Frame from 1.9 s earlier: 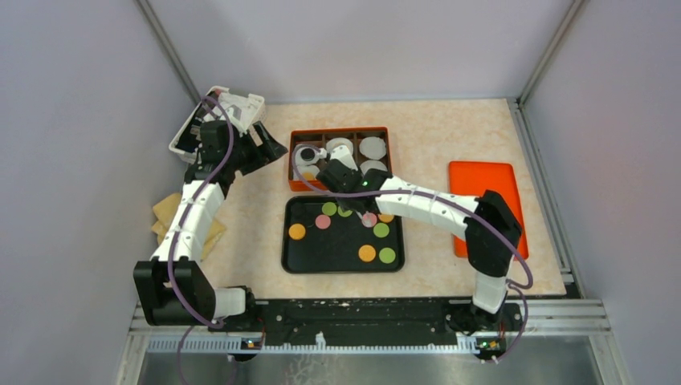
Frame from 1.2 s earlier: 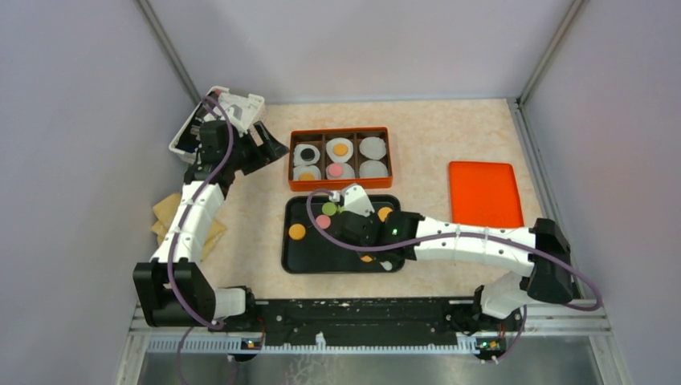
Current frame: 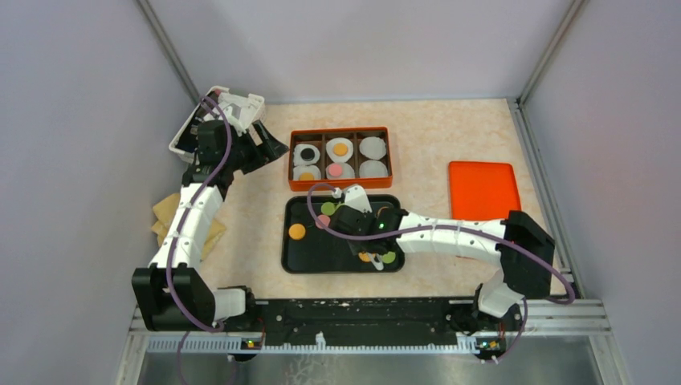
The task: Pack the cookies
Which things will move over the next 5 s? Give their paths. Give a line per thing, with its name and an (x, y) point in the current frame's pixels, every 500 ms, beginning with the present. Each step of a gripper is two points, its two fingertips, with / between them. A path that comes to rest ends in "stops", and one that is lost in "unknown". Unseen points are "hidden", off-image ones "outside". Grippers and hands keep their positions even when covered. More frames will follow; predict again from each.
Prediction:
metal tongs: (361, 235) (363, 230) (377, 192) (378, 165) (377, 158) (377, 158) (376, 166) (362, 212) (357, 251) (347, 251) (349, 246)
green cookie: (345, 210) hidden hidden hidden hidden hidden hidden (372, 149) stops
robot's left gripper: (267, 158)/(287, 148) (267, 158)/(287, 148) (267, 158)/(287, 148) (269, 160)/(289, 149) (268, 159)/(288, 148) (267, 159)/(288, 148) (268, 159)/(288, 148) (276, 165)/(295, 153) stops
robot's right gripper: (357, 240)/(368, 235) (362, 235)/(373, 230) (372, 195)/(383, 191) (376, 167)/(386, 164) (379, 169)/(389, 166) (377, 170)/(388, 167) (376, 166)/(388, 163) (350, 213)/(363, 206) (353, 258)/(365, 250) (344, 256)/(354, 249) (344, 253)/(354, 246)

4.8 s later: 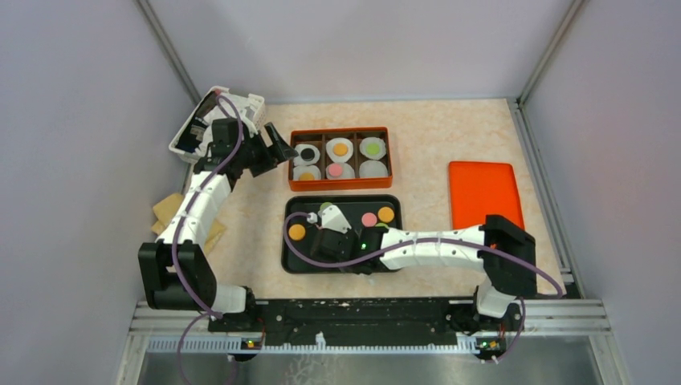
metal tongs: (346, 251) (354, 236) (382, 188) (383, 188) (382, 190) (383, 189) (389, 184) (413, 168) (422, 163) (425, 178) (428, 189)
robot's left gripper: (276, 165)/(297, 153) (277, 165)/(297, 153) (278, 162)/(297, 151) (278, 162)/(297, 151) (278, 163)/(298, 152) (278, 163)/(297, 152) (278, 163)/(298, 152) (287, 156)/(301, 149) (298, 128)/(298, 128) (301, 135)/(301, 135) (298, 142)/(310, 136)
robot's right gripper: (344, 255)/(354, 249) (350, 230)/(360, 224) (380, 186)/(391, 183) (384, 192)/(395, 189) (382, 196)/(392, 193) (380, 195)/(392, 191) (381, 190)/(393, 187) (416, 170)/(427, 170) (418, 174)/(427, 173) (423, 195)/(432, 195) (424, 194)/(440, 193)

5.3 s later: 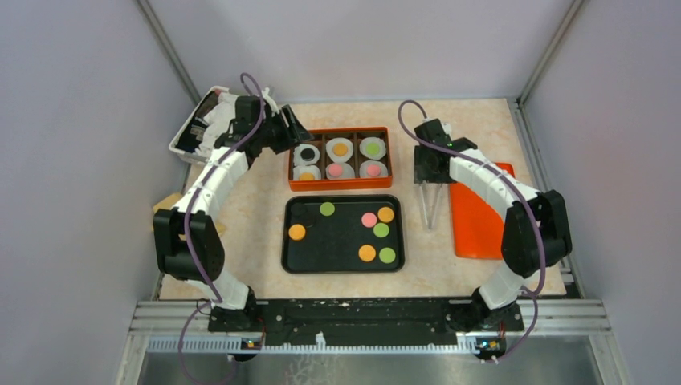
orange lid: (486, 210) (486, 210) (485, 210) (483, 211) (483, 211) (483, 211) (484, 209) (484, 203) (467, 180) (437, 173) (419, 173)
robot's left gripper: (299, 143)/(313, 137) (299, 144)/(313, 137) (307, 145)/(320, 139) (309, 146)/(322, 141) (314, 146)/(328, 141) (315, 140)/(330, 135) (321, 135)/(336, 131) (327, 132)/(341, 128) (352, 141)/(363, 136) (377, 157)/(389, 153) (382, 155)/(393, 151)
robot's right gripper: (424, 181)/(444, 181) (432, 191)/(451, 192) (456, 207)/(463, 208) (454, 207)/(463, 208) (447, 211)/(456, 213) (448, 217)/(449, 218) (451, 214)/(451, 214) (454, 201)/(454, 201) (435, 175)/(435, 175) (413, 174)/(413, 174) (393, 173)/(393, 173)

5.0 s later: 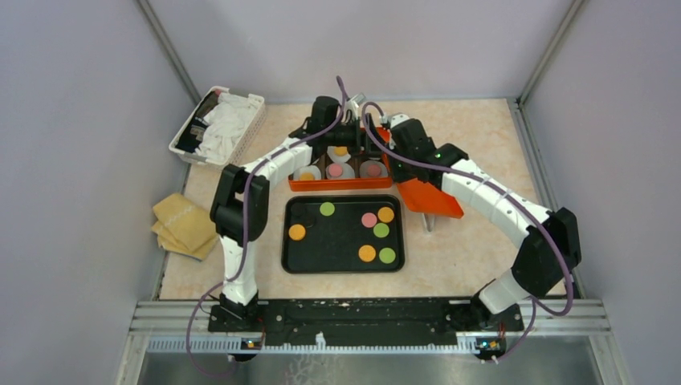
orange lid: (419, 173) (416, 171) (409, 172) (392, 157) (374, 145) (375, 133) (361, 130) (357, 137) (370, 110) (395, 69) (369, 91)
metal tongs: (427, 189) (425, 189) (424, 189) (414, 182) (405, 175) stops
robot's left gripper: (382, 155)/(393, 151) (382, 170)/(392, 165) (388, 167)/(391, 165) (388, 166)/(390, 165) (352, 141)/(354, 139) (349, 130)/(351, 128) (337, 129)/(338, 126) (332, 130)/(333, 126) (335, 118)/(333, 106) (326, 90)/(326, 90) (301, 114)/(301, 114)
robot's right gripper: (392, 173)/(393, 173) (388, 173)/(388, 173) (382, 176)/(382, 176) (382, 178)/(382, 178) (376, 164)/(396, 153) (369, 188)/(387, 172) (363, 177)/(378, 164) (368, 166)/(370, 163) (376, 137)/(379, 135) (403, 97)/(407, 96) (395, 92)/(397, 92)

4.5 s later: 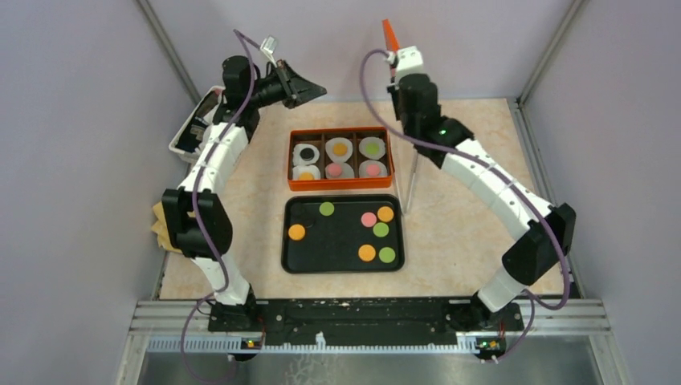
orange compartment box: (340, 158) (340, 158) (341, 159) (342, 159) (344, 159) (346, 159) (349, 158) (353, 158) (360, 157) stops
orange lid: (397, 66) (366, 93) (342, 117) (342, 129) (342, 141) (344, 149) (349, 150) (353, 151) (360, 153) stops
metal tongs: (405, 175) (405, 175) (406, 175) (407, 175) (409, 175) (410, 175) (413, 175) (416, 175) (422, 174) stops
robot's left gripper: (325, 90)/(325, 90) (300, 115)/(300, 115) (285, 118)/(285, 118) (283, 123)/(283, 123) (292, 132)/(292, 132) (310, 157)/(310, 157) (324, 163)/(324, 163) (332, 162)/(332, 162) (339, 162)/(339, 162) stops
robot's right gripper: (404, 95)/(408, 94) (393, 92)/(396, 92) (369, 114)/(370, 115) (362, 132)/(362, 134) (370, 139)/(370, 140) (376, 140)/(377, 142) (381, 140)/(384, 146) (386, 130)/(396, 140) (401, 127)/(417, 136) (419, 145)/(420, 146) (428, 166)/(429, 166)

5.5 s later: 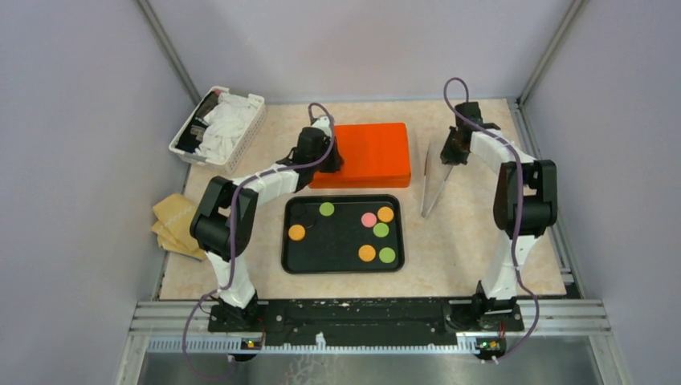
robot's left gripper: (343, 161)/(343, 161) (294, 149)/(294, 149) (292, 169)/(292, 169) (304, 170)/(304, 170) (304, 172)/(304, 172) (306, 171)/(306, 171) (298, 162)/(298, 162) (302, 151)/(302, 151) (306, 149)/(306, 149) (289, 133)/(318, 129) (278, 133)/(308, 128)
robot's right gripper: (444, 162)/(445, 163) (425, 131)/(425, 131) (415, 153)/(415, 153) (402, 154)/(402, 154) (404, 161)/(404, 161) (427, 136)/(427, 136) (410, 146)/(410, 146) (407, 159)/(407, 159) (402, 132)/(415, 134) (406, 125)/(437, 129) (424, 131)/(456, 136)

